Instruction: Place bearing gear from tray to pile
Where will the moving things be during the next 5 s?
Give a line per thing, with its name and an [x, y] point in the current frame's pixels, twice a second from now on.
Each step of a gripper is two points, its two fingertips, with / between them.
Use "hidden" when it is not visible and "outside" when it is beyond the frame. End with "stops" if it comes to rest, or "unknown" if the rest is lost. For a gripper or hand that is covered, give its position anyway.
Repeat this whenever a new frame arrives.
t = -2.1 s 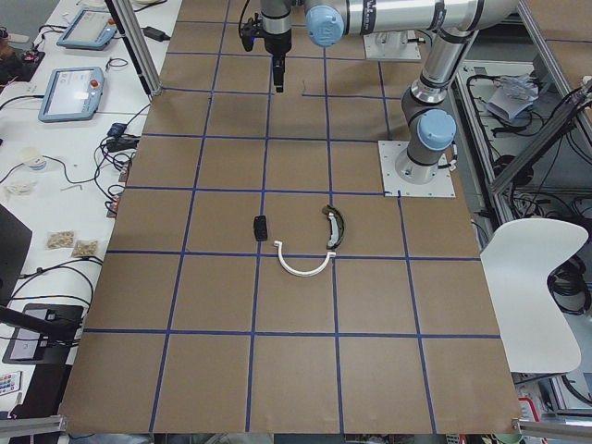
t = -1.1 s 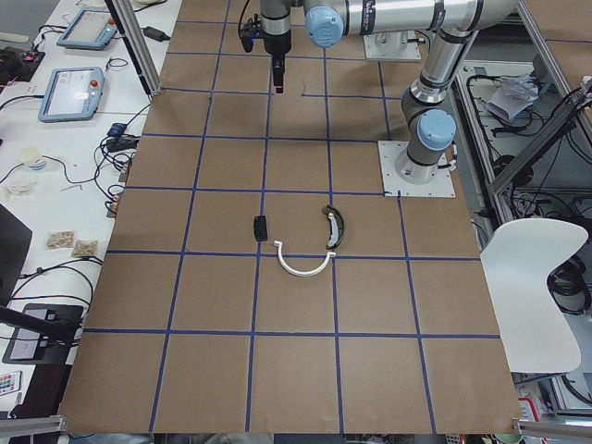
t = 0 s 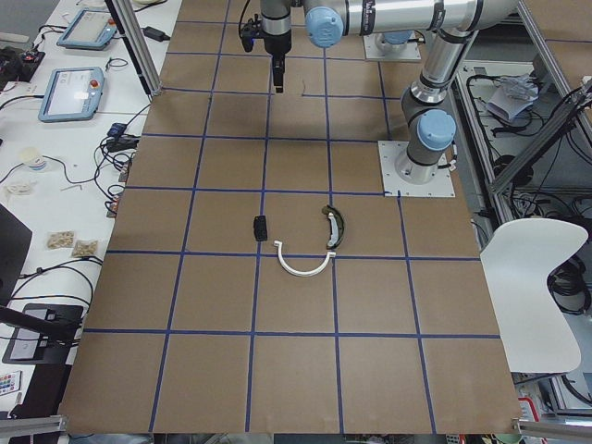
robot's left gripper: [280, 93]/[281, 74] [282, 96]/[283, 77] [280, 97]/[281, 78] [279, 97]/[280, 78] [279, 98]/[280, 79] [273, 101]/[275, 83] [271, 95]/[277, 79] [274, 93]/[280, 77] [275, 102]/[281, 86] [278, 101]/[286, 86] [280, 100]/[286, 89]
robot's right gripper: outside [281, 16]/[281, 14] [284, 65]/[284, 62] [284, 71]/[284, 67] [279, 46]/[277, 32] outside outside outside outside outside outside

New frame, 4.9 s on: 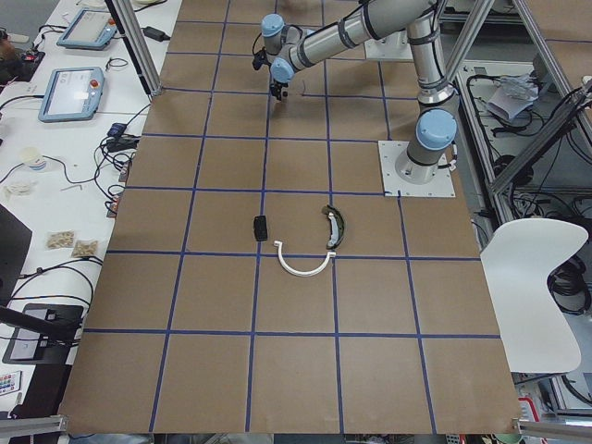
small black bearing gear: [285, 93] [285, 93] [277, 100] [265, 110] [253, 120] [254, 162] [272, 210] [288, 232] [292, 236] stops
small black bearing gear: hidden hidden hidden hidden hidden hidden hidden hidden [278, 67] [279, 82] [279, 107]
robot's left gripper: [280, 100]/[286, 88] [281, 100]/[286, 90] [283, 100]/[286, 93] [280, 97]/[282, 93] [257, 110]/[259, 106] [253, 172]/[253, 166] [276, 216]/[275, 210] [291, 234]/[290, 228] [292, 235]/[290, 229] [290, 240]/[287, 223] [275, 229]/[274, 205]
robot's right gripper: outside outside outside outside outside outside outside [285, 15]/[282, 13] [280, 62]/[277, 59] [279, 71]/[277, 68] [281, 60]/[273, 48]

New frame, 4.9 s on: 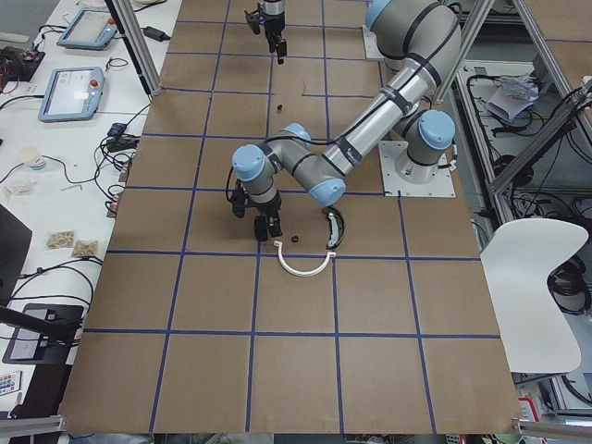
small black bearing gear: [279, 107] hidden [280, 109] [280, 109] [280, 109] [280, 109] [280, 109] [280, 109] [278, 108] [266, 123] [253, 154]
robot's left gripper: [280, 234]/[278, 211] [252, 182]/[256, 162] [254, 131]/[257, 114] [263, 109]/[268, 93] [271, 112]/[277, 98] [275, 116]/[281, 102] [277, 117]/[281, 104] [279, 117]/[283, 105] [280, 113]/[281, 109] [264, 113]/[266, 109] [253, 162]/[253, 156]
robot's right gripper: [280, 65]/[273, 54] [279, 21]/[273, 8] outside outside outside outside stops

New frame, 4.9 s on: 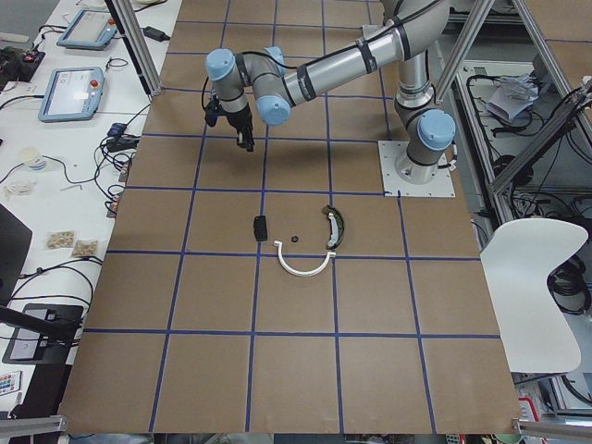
small black bearing gear: [250, 148] [269, 188] [286, 224] [289, 228] [292, 231] stops
robot's left gripper: [252, 150]/[252, 145] [272, 207]/[272, 200] [291, 227]/[290, 221] [295, 231]/[294, 225] [295, 233]/[294, 226] [290, 236]/[288, 217] [258, 190]/[260, 167] [251, 120]/[252, 98] [263, 88]/[266, 68] [268, 88]/[272, 70] [268, 89]/[272, 71]

